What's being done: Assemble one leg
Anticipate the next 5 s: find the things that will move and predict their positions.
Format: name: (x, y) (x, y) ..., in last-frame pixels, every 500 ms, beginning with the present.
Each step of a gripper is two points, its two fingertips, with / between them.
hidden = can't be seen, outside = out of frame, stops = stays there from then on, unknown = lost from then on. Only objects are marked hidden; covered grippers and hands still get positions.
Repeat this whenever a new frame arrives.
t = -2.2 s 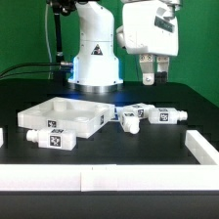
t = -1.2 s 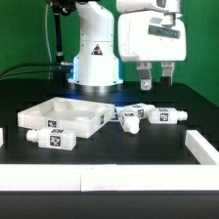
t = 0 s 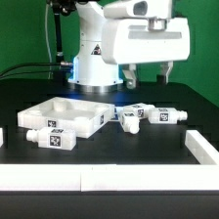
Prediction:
white table leg with tags: (130, 122) (130, 122) (130, 122) (130, 122) (130, 122) (134, 122) (138, 117) (147, 101) (149, 95) (172, 95) (195, 104)
gripper: (134, 87)/(159, 84) (130, 85)/(157, 82) (122, 100)/(152, 97) (127, 113)/(156, 110) (123, 124)/(151, 121) (132, 124)/(144, 122) (134, 120)/(146, 118) (159, 99)/(172, 98) (148, 95)/(160, 94) (169, 94)/(181, 93) (199, 110)/(211, 109)

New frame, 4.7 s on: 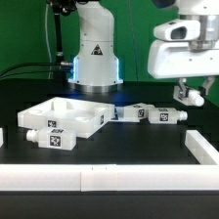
white table leg with tags: (188, 96) (199, 110) (198, 118) (195, 119) stops
gripper: (188, 97)/(200, 96) (203, 115)/(215, 114) (195, 120)/(207, 119) (195, 122)/(207, 121) (173, 103)/(199, 99) (136, 96)/(163, 92) (118, 95)/(147, 92) (81, 94)/(111, 93) (58, 93)/(88, 92) (33, 97)/(62, 97) (29, 106)/(57, 107)

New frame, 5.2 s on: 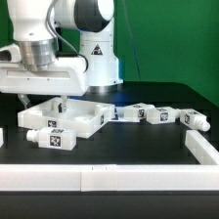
white square tabletop: (67, 116) (71, 116) (78, 117) (76, 86) (98, 88) (116, 103) (140, 123) (145, 132) (154, 146) (155, 150) (159, 151)
gripper: (30, 111)/(57, 112) (34, 112)/(56, 114) (44, 113)/(46, 113) (40, 87)/(42, 87) (58, 89)/(61, 89) (71, 103)/(74, 103) (90, 124)/(93, 124) (99, 133)/(102, 132) (103, 149)/(106, 149) (101, 150)/(104, 150) (103, 155)/(106, 155)

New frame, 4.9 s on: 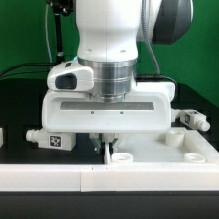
gripper: (103, 155)/(106, 155) (103, 154)/(106, 154) (87, 147)/(124, 148) (92, 113)/(130, 114) (97, 109)/(133, 113) (103, 106)/(136, 111) (112, 89)/(140, 95) (113, 88)/(140, 95) (119, 90)/(141, 100) (120, 95)/(142, 104) (118, 103)/(139, 113)

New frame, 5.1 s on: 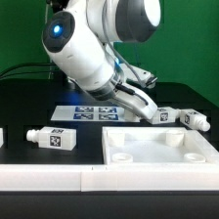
white table leg with tags: (139, 112) (139, 112) (139, 112) (137, 111) (133, 101) (127, 87) (134, 79) (153, 82) (174, 95) (172, 100) (174, 96)
gripper: (118, 104)/(138, 114) (115, 105)/(135, 114) (121, 106)/(141, 115) (126, 108)/(137, 113) (122, 93)/(132, 97) (115, 78)/(126, 80) (124, 65)/(137, 65) (144, 67)/(160, 66) (170, 85)/(188, 83) (164, 88)/(182, 87) (167, 80)/(186, 80)

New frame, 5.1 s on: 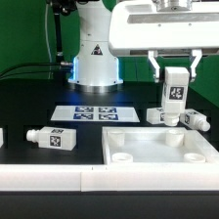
white table leg with tags: (175, 95) (195, 114) (196, 125) (198, 129) (199, 136) (199, 137) (199, 137) (199, 137) (199, 137) (198, 137) (196, 137)
gripper: (165, 80)/(185, 80) (188, 100)/(208, 101) (187, 110)/(207, 110) (190, 113)/(209, 113) (189, 123)/(208, 123) (190, 123)/(209, 123) (175, 118)/(216, 120) (173, 112)/(217, 113) (176, 120)/outside (181, 121)/(214, 124) (186, 120)/(205, 124)

